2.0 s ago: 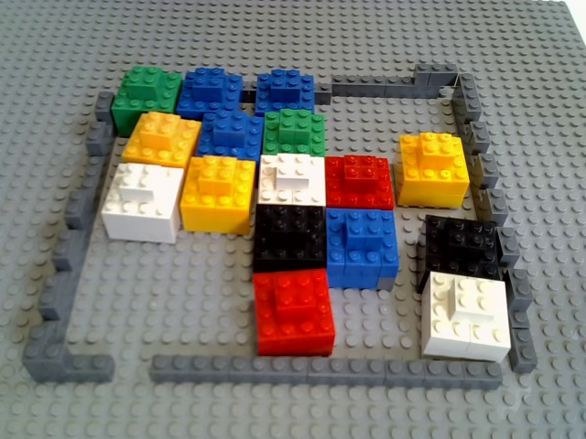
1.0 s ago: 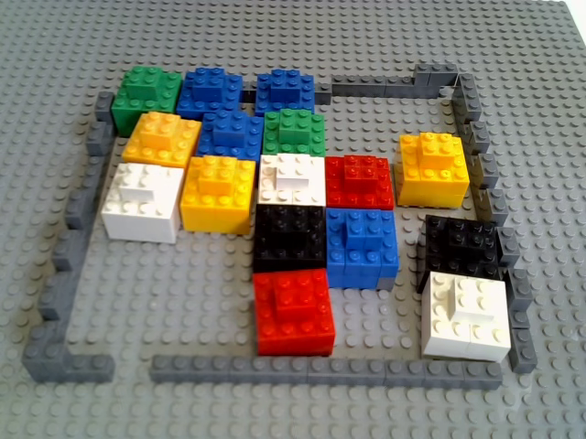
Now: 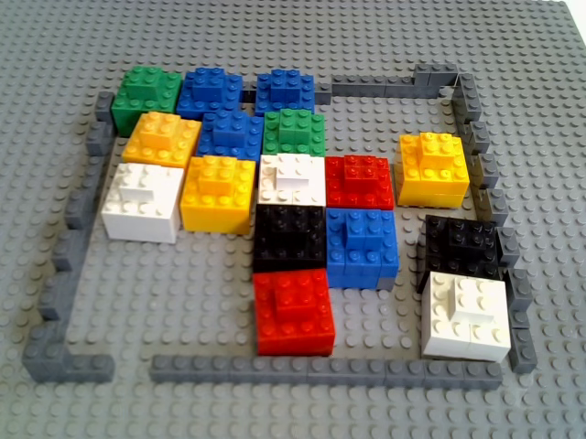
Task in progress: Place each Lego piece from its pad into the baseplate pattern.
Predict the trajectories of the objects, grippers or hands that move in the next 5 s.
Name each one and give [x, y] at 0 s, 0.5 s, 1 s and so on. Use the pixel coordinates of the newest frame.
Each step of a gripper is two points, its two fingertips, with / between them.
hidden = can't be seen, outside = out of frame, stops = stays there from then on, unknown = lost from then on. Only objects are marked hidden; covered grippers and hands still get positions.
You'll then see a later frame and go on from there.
red Lego block: hidden hidden hidden hidden hidden hidden hidden hidden [38, 237] [132, 135] [136, 177]
white Lego block: hidden hidden hidden hidden hidden hidden hidden hidden hidden [577, 388] [431, 307]
left gripper: outside outside outside outside outside outside outside outside [0, 194]/[24, 190] [83, 91]/[144, 92] [98, 140]/[156, 145]

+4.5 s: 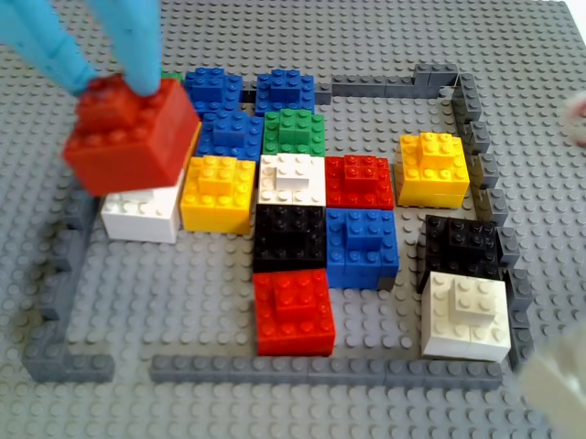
red Lego block: [132, 135] [136, 177] [161, 192] [186, 207] [209, 220] [202, 233] [202, 232] [207, 234] [211, 243] stops
white Lego block: [577, 388] [431, 307] [415, 307] [399, 307] [385, 307] stops
white Lego block: [465, 316] [465, 316] [469, 319] [474, 322] [478, 325] stops
left gripper: [83, 91]/[144, 92] [98, 140]/[156, 145] [127, 158]/[182, 163] [155, 176]/[209, 181] [182, 193]/[233, 198] [175, 206]/[227, 212] [176, 205]/[227, 211] [176, 211]/[237, 218] [173, 227]/[251, 239] outside outside
right gripper: outside [419, 286]/[480, 276] [393, 285]/[459, 277] [367, 284]/[439, 277] [342, 284]/[418, 277] outside outside outside outside outside outside

